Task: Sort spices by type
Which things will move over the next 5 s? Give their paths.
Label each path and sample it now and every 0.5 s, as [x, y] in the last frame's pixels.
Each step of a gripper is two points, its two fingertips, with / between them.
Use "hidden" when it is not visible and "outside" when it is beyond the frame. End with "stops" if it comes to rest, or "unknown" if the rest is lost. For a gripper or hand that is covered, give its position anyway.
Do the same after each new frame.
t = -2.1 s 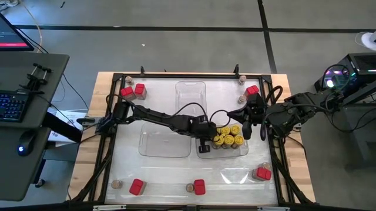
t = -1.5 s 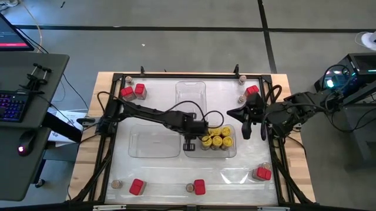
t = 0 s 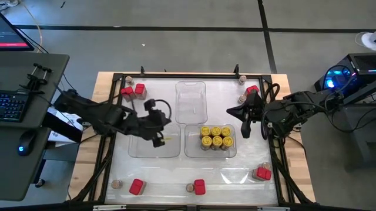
red-lidded spice tin: [262, 173] [262, 173] [262, 173] [262, 173] [262, 173] [264, 173] [266, 174] [255, 182] [216, 167] [194, 110] [188, 94]
robot's left gripper: [171, 120]/[171, 120] [160, 121]/[160, 121] [159, 113]/[159, 114] [159, 111]/[160, 114] [159, 112]/[160, 114] [159, 112]/[160, 114] [159, 111]/[160, 114] [156, 107]/[156, 110] [143, 95]/[144, 98] [146, 101]/[147, 104] [165, 96]/[167, 102]
robot's right gripper: [227, 111]/[227, 111] [225, 107]/[225, 107] [242, 148]/[245, 143] [262, 173]/[267, 161] [261, 178]/[265, 166] [262, 178]/[265, 167] [262, 178]/[265, 168] [259, 185]/[261, 176] [209, 166]/[209, 159] [189, 102]/[195, 100] [188, 96]/[192, 93]

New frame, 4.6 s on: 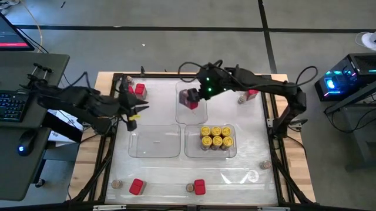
red-lidded spice tin: [189, 99] [188, 93] [183, 69] [179, 63] [213, 90] [238, 111] [245, 119] [242, 119] [241, 120] [241, 120] [238, 112]
robot's left gripper: [148, 103]/[149, 106] [170, 89]/[171, 96] [177, 71]/[176, 80] [170, 58]/[171, 67] [144, 69]/[150, 79] stops
robot's right gripper: [187, 99]/[194, 98] [188, 93]/[193, 90] [184, 67]/[188, 67] [181, 60]/[185, 61] [212, 93]/[217, 90] [235, 111]/[241, 107] [240, 120]/[247, 115] [238, 112]/[246, 104] [240, 119]/[249, 112] [238, 121]/[245, 113] [244, 120]/[249, 115]

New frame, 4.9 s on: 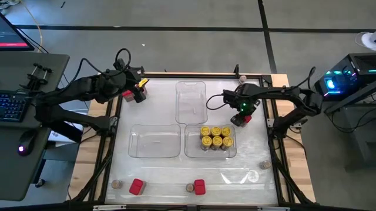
red-lidded spice tin: [243, 120] [217, 84] [196, 89] [196, 91] [196, 92] [196, 92] [196, 92] [198, 93] stops
robot's right gripper: [243, 122]/[248, 116] [217, 88]/[222, 82] [199, 89]/[201, 82] [199, 94]/[200, 86] [199, 93]/[202, 83] [187, 88]/[187, 88] [188, 88]/[188, 88] [195, 89]/[195, 89] [194, 85]/[194, 85] [190, 88]/[190, 88] [191, 88]/[191, 88]

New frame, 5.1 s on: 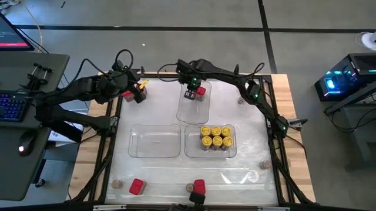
red-lidded spice tin: hidden hidden hidden [251, 93] [251, 93] [251, 93] [251, 93] [251, 93] [251, 94] [251, 95] [242, 63]
robot's left gripper: [140, 70]/[147, 79] [141, 70]/[147, 79] [143, 71]/[150, 80] [140, 70]/[146, 79] [139, 68]/[146, 77] [138, 66]/[145, 75] [139, 67]/[146, 76] [139, 67]/[146, 76] [139, 67]/[146, 76] [137, 65]/[144, 74] [137, 63]/[145, 71]
robot's right gripper: [191, 89]/[191, 89] [194, 93]/[194, 93] [193, 93]/[193, 93] [211, 72]/[211, 72] [229, 77]/[229, 77] [247, 84]/[247, 84] [245, 86]/[254, 90] [251, 83]/[260, 91] [247, 89]/[256, 97] [249, 91]/[255, 95] [238, 62]/[244, 63]

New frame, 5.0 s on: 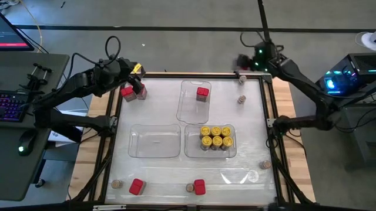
red-lidded spice tin: [242, 63] [203, 92] [201, 98] stops
robot's right gripper: [238, 62]/[244, 63] [202, 92]/[205, 86] [197, 100]/[199, 92] [199, 103]/[200, 95] [199, 103]/[201, 95] [201, 103]/[203, 95] [202, 101]/[204, 92] [202, 101]/[206, 92] [200, 102]/[203, 93] [202, 111]/[202, 111] [201, 103]/[201, 103]

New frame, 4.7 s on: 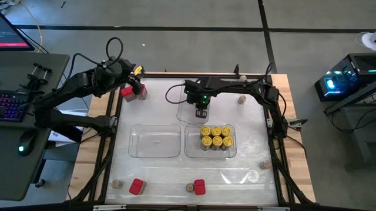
robot's left gripper: [136, 65]/[144, 72] [136, 64]/[144, 72] [137, 68]/[144, 76] [139, 77]/[146, 82] [137, 81]/[145, 83] [135, 83]/[143, 86] [136, 82]/[144, 84] [135, 81]/[146, 84] [135, 83]/[146, 85] [136, 87]/[147, 89] [138, 89]/[145, 91]
robot's right gripper: [199, 107]/[199, 107] [201, 103]/[201, 103] [199, 102]/[199, 102] [197, 84]/[197, 84] stops

